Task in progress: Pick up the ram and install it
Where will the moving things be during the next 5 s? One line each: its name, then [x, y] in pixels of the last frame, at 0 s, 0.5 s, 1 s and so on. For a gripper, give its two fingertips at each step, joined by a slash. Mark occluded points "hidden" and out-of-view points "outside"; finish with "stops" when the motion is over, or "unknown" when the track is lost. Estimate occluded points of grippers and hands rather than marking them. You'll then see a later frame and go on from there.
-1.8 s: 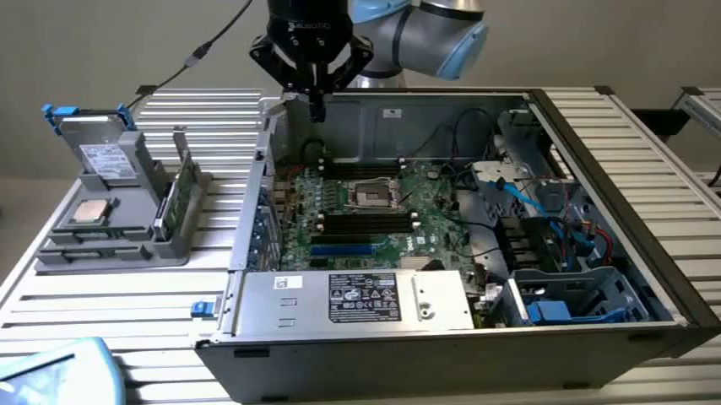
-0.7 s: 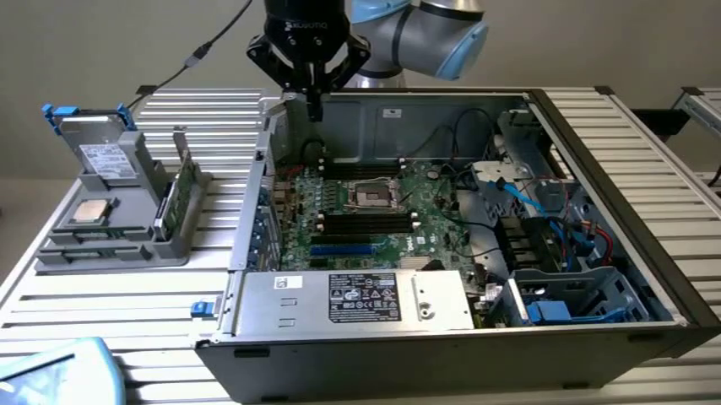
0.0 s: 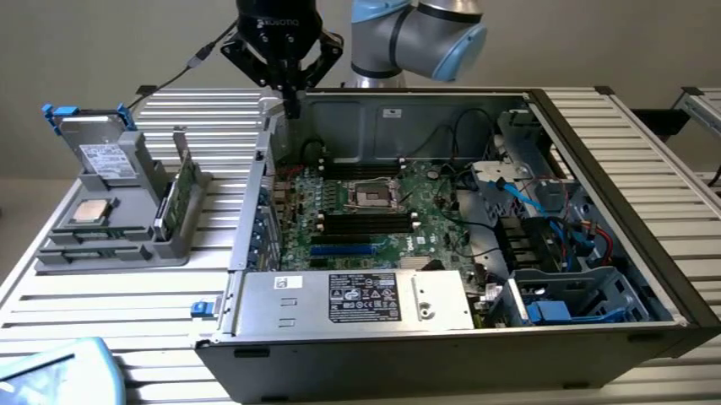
gripper: [293, 113]/[293, 113] [277, 112]/[277, 112] [258, 111]/[258, 111] [240, 112]/[240, 112] [222, 114]/[221, 114] [206, 116]/[205, 116] [194, 120]/[194, 120] [181, 123]/[181, 123] [169, 127]/[168, 127] [158, 131]/[158, 131] [149, 134]/[148, 134]

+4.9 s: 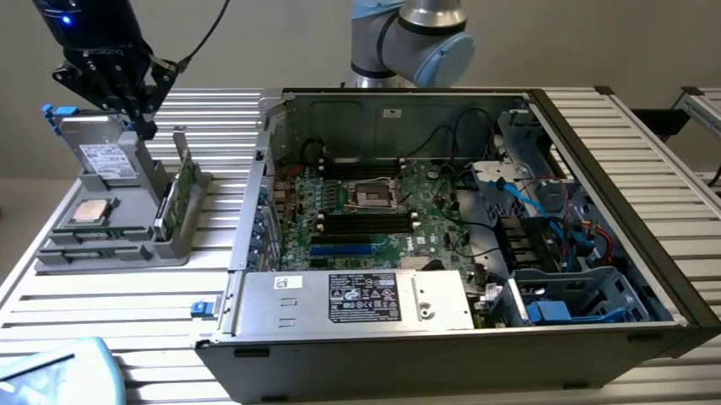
gripper: [150, 133]/[150, 133] [141, 136]/[141, 136] [130, 140]/[130, 140] [119, 143]/[119, 143] [109, 146]/[108, 146] [98, 149]/[98, 149] [85, 153]/[85, 153] [78, 158]/[78, 158] [74, 163]/[74, 163] [69, 168]/[69, 168] [63, 172]/[63, 172]

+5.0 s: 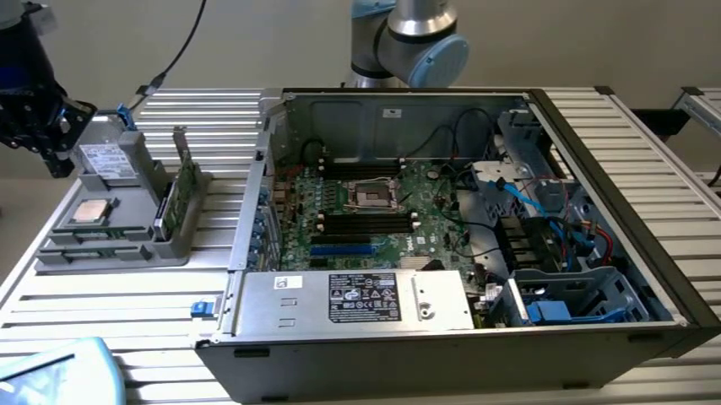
gripper: [63, 172]/[63, 172] [64, 171]/[64, 171] [64, 171]/[64, 171] [64, 171]/[64, 171] [65, 172]/[65, 172] [67, 173]/[67, 173] [70, 173]/[70, 173] [74, 171]/[73, 171] stops

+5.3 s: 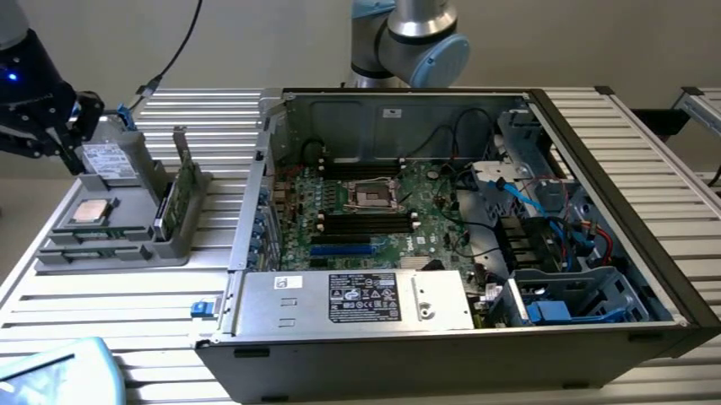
gripper: [76, 168]/[76, 168] [76, 168]/[76, 168] [75, 166]/[75, 166] [66, 165]/[66, 165] [58, 165]/[58, 165] [53, 165]/[53, 165] [51, 166]/[51, 166] [49, 167]/[49, 167] [47, 169]/[47, 169] stops

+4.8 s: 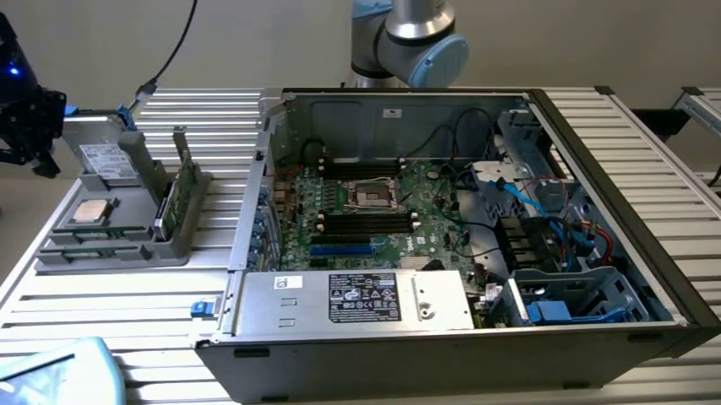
gripper: [47, 172]/[47, 172] [48, 175]/[48, 175] [50, 178]/[50, 178] [52, 181]/[52, 181] [54, 184]/[54, 184] [57, 187]/[57, 187] [58, 188]/[58, 188] [58, 188]/[58, 188] [57, 189]/[57, 189] [59, 193]/[59, 193] [64, 196]/[64, 196]

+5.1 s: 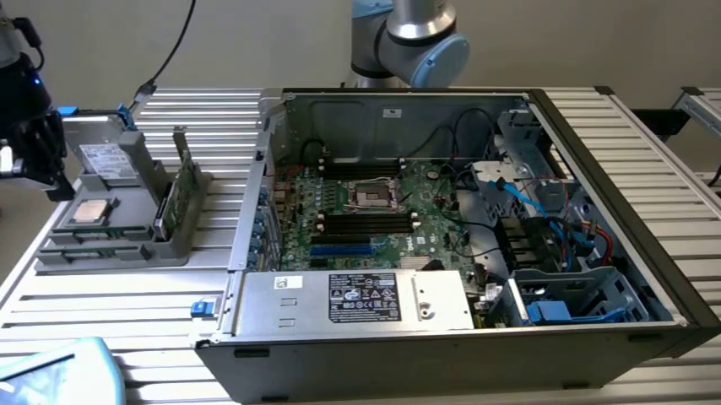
gripper: [63, 197]/[63, 197] [65, 198]/[65, 198] [66, 198]/[66, 198] [67, 198]/[66, 199] [68, 195]/[65, 202] [71, 196]/[66, 207] [75, 200]/[70, 212] [79, 205]/[73, 217] [82, 210]/[77, 221] [85, 215]/[80, 226] [87, 221]/[82, 232]

